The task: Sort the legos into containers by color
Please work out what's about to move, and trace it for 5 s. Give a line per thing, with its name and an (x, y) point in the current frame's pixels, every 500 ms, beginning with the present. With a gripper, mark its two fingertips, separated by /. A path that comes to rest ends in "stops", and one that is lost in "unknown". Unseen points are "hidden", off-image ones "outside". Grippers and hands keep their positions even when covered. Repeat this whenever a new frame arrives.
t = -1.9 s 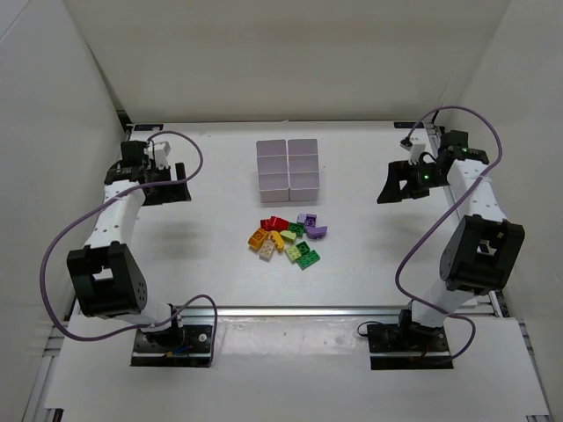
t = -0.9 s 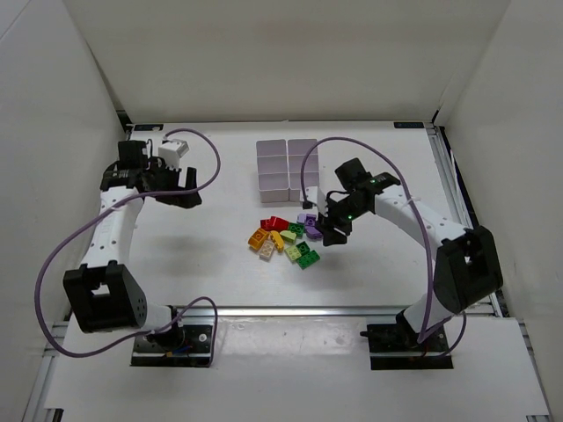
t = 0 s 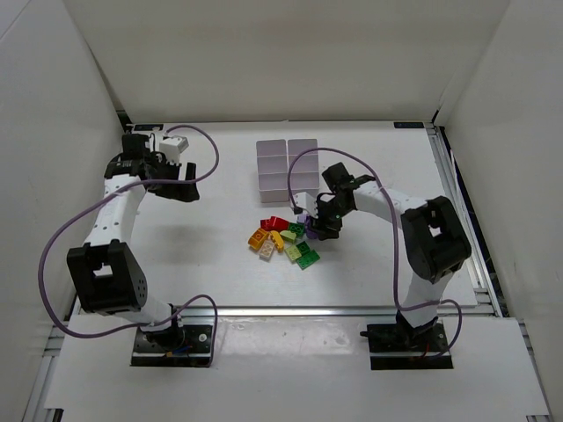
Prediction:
purple curved brick: (316, 232) (321, 219) (319, 179) (314, 141) (308, 139) hidden hidden hidden hidden hidden hidden
robot's right gripper: (320, 239)/(320, 224) (321, 234)/(321, 228) (327, 178)/(328, 171) (316, 149)/(318, 143) (311, 146)/(313, 140) (307, 152)/(310, 138) (332, 168)/(338, 150) (331, 238)/(334, 223) (325, 226)/(328, 210) (319, 224)/(321, 210) (319, 224)/(320, 212)

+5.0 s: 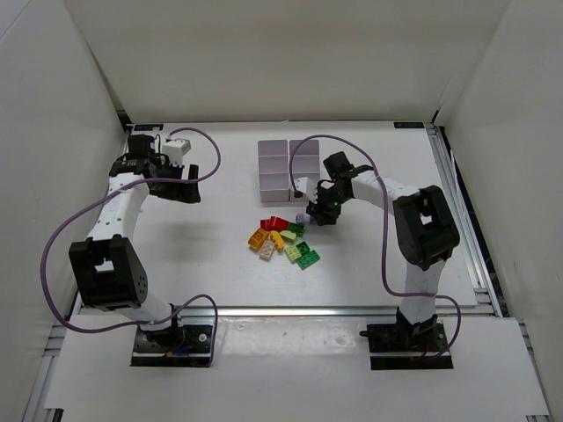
purple rectangular brick: (319, 219) (319, 223) (312, 177) (306, 144) (304, 137) hidden hidden hidden hidden hidden hidden
robot's right gripper: (319, 224)/(320, 212) (322, 228)/(323, 219) (316, 183)/(317, 174) (307, 151)/(310, 143) (306, 143)/(309, 134) (306, 149)/(311, 134) (314, 155)/(316, 148) (307, 220)/(313, 216) (301, 211)/(318, 209) (297, 205)/(314, 203) (295, 210)/(312, 208)

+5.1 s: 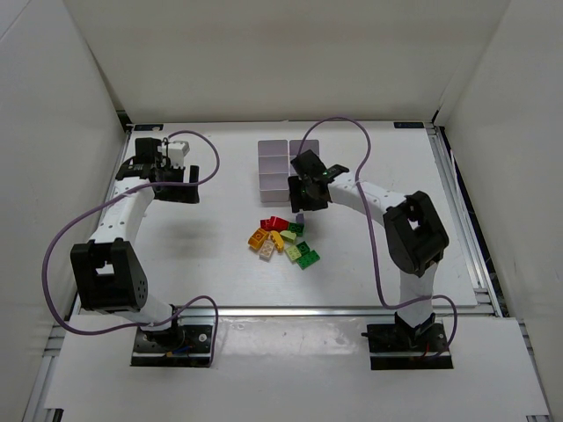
robot's left gripper: (172, 197)/(198, 200) (172, 198)/(198, 200) (172, 200)/(198, 203) (172, 202)/(198, 205) (176, 201)/(201, 205) (178, 192)/(203, 196) (179, 193)/(204, 197) (178, 192)/(203, 196) (219, 193)/(237, 209) (262, 202)/(266, 225) (279, 198)/(278, 219)
robot's right gripper: (296, 211)/(312, 208) (297, 218)/(313, 215) (297, 221)/(309, 219) (300, 216)/(306, 215) (306, 161)/(312, 159) (312, 144)/(318, 143) (304, 140)/(310, 138) (294, 144)/(314, 138) (319, 141)/(347, 129) (401, 167)/(430, 167) (394, 164)/(422, 162)

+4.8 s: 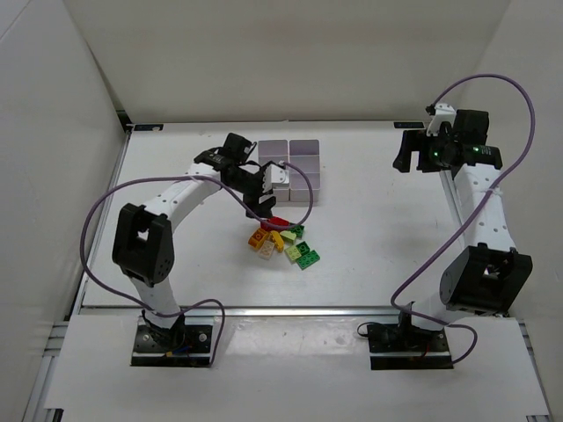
red brick: (279, 223) (279, 223) (279, 223) (279, 223) (279, 223) (279, 223) (279, 221) (279, 153) (270, 137) (270, 137) (276, 146)
robot's left gripper: (273, 195)/(273, 217) (281, 202)/(279, 221) (285, 206)/(281, 225) (283, 211)/(279, 230) (281, 212)/(277, 230) (280, 216)/(277, 231) (277, 219)/(276, 228) (271, 150)/(275, 161) (258, 135)/(264, 143) (262, 131)/(268, 139) (273, 148)/(277, 156)
robot's right gripper: (395, 164)/(423, 162) (394, 164)/(422, 161) (393, 165)/(420, 163) (393, 163)/(421, 161) (392, 164)/(420, 162) (392, 165)/(419, 163) (391, 165)/(418, 162) (387, 164)/(413, 162) stops

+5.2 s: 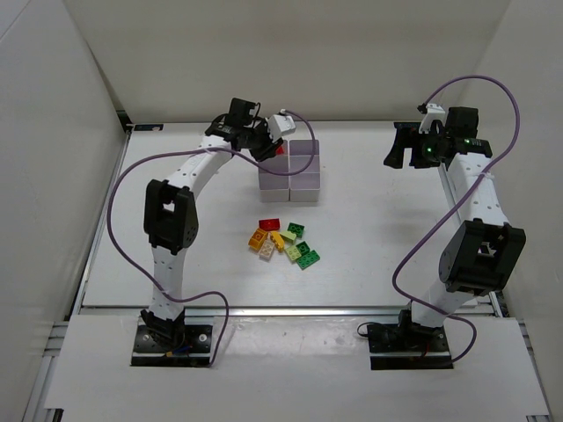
flat red brick: (269, 224) (269, 224) (269, 224) (269, 224) (269, 224) (269, 224) (269, 224) (269, 226) (270, 227) (280, 157) (266, 138)
robot's left gripper: (271, 147)/(275, 155) (267, 143)/(274, 158) (267, 138)/(276, 151) (255, 193)/(266, 209) (264, 211)/(267, 224) (269, 215)/(268, 229) (274, 215)/(272, 229) (274, 220)/(273, 234) (273, 222)/(272, 231) (275, 153)/(281, 161) (259, 145)/(267, 151)

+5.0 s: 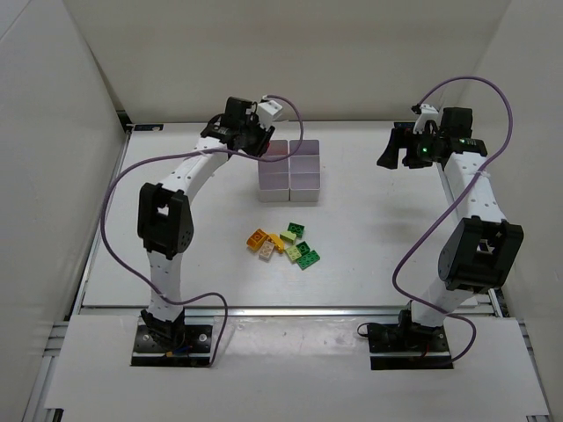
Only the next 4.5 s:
robot's left gripper: (259, 145)/(267, 151) (265, 139)/(272, 145) (268, 145)/(276, 155) (269, 140)/(278, 151) (252, 163)/(268, 175) (216, 174)/(239, 182) (208, 170)/(231, 179) (202, 169)/(227, 178) stops
robot's right gripper: (379, 162)/(402, 161) (379, 162)/(402, 161) (379, 162)/(402, 161) (379, 162)/(402, 161) (338, 186)/(356, 171) (305, 234)/(312, 211) (303, 230)/(311, 208) (298, 237)/(305, 215) (299, 238)/(304, 220) (297, 227)/(299, 219)

